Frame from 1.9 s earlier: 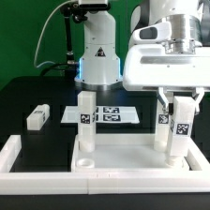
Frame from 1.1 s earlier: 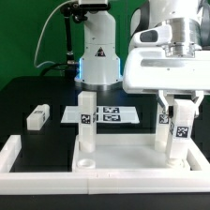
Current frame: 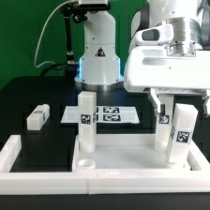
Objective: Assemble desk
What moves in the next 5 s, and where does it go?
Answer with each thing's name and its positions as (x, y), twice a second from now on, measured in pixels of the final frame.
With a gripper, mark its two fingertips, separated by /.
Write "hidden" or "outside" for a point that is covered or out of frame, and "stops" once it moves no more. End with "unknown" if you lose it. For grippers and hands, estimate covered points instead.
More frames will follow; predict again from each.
white desk leg: (181, 135) (181, 135) (181, 135) (181, 135) (180, 135) (176, 135) (176, 136) (182, 136) (185, 136) (187, 136) (187, 136)
white desk top: (130, 155) (130, 155) (130, 155) (130, 155) (130, 155) (129, 155) (130, 155) (138, 155) (139, 155) stops
gripper: (166, 114)/(201, 116) (166, 114)/(201, 116) (171, 105)/(208, 105) (162, 108)/(199, 110) (158, 114)/(196, 115) (168, 114)/(186, 115) (168, 114)/(185, 117) (172, 115)/(183, 119) (178, 115)/(187, 119) (174, 113)/(192, 121) (179, 112)/(200, 117)

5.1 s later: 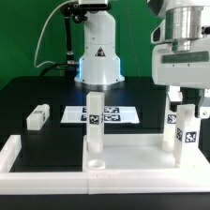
gripper: (178, 112)/(199, 116) (174, 112)/(208, 116) (165, 112)/(204, 114) (173, 116)/outside (176, 118)/outside (169, 123)/(207, 122) (179, 122)/(197, 124) (176, 121)/(189, 125) (185, 120)/(189, 125) (179, 120)/(205, 128) (176, 122)/outside

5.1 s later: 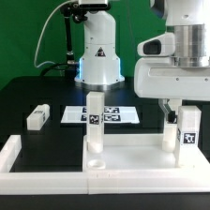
gripper: (175, 122)/outside (185, 121)/(205, 121) (178, 121)/(194, 125) (183, 119)/(188, 125) (176, 121)/(204, 129) (167, 123)/(206, 126) (172, 127)/(195, 127) (177, 126)/(192, 129) (184, 125)/(189, 131) (180, 125)/(192, 132) (170, 126)/(202, 132)

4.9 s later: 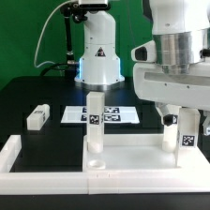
white desk leg: (187, 138) (187, 138) (186, 138) (183, 138) (178, 138) stops
white desk top: (140, 155) (140, 155) (140, 155) (138, 155) (132, 153) stops
gripper: (171, 125)/(202, 132) (168, 131)/(206, 132) (178, 131)/(194, 133) (180, 130)/(192, 134) (179, 130)/(181, 136) (180, 129)/(180, 138) (155, 101)/(157, 108) (155, 104)/(158, 113) (106, 87)/(118, 89) (89, 83)/(111, 82) (37, 96)/(66, 95)

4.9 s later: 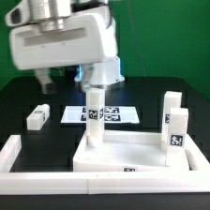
white desk leg: (38, 117) (38, 117) (38, 117) (38, 117) (38, 117) (38, 117) (38, 117) (38, 117) (39, 118) (40, 118) (37, 100)
gripper: (52, 93)/(80, 92) (23, 103)/(53, 103) (13, 114)/(45, 113) (16, 113)/(45, 111) (17, 110)/(45, 109) (13, 115)/(40, 114) (17, 114)/(43, 114) (26, 120)/(50, 120) (32, 120)/(43, 121) (32, 120)/(43, 121) (28, 99)/(40, 99)

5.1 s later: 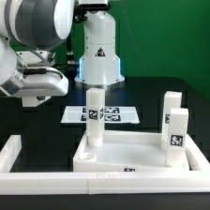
white desk leg: (177, 138) (177, 138) (177, 138) (177, 138) (177, 138) (177, 138) (176, 138) (175, 138) (173, 138) (171, 138) (171, 138)
white desk leg: (36, 96) (27, 84) (18, 81) (49, 87) (67, 91) (78, 105) (83, 116) (85, 125) (84, 128) stops
gripper: (27, 98)/(39, 98) (26, 97)/(39, 97) (7, 78)/(22, 77) (38, 74)/(54, 74) (60, 78)/(76, 78) (68, 87)/(83, 87) (80, 108)/(96, 109) (77, 112)/(92, 114) (78, 115)/(93, 116) (74, 115)/(90, 116) (65, 114)/(99, 117)

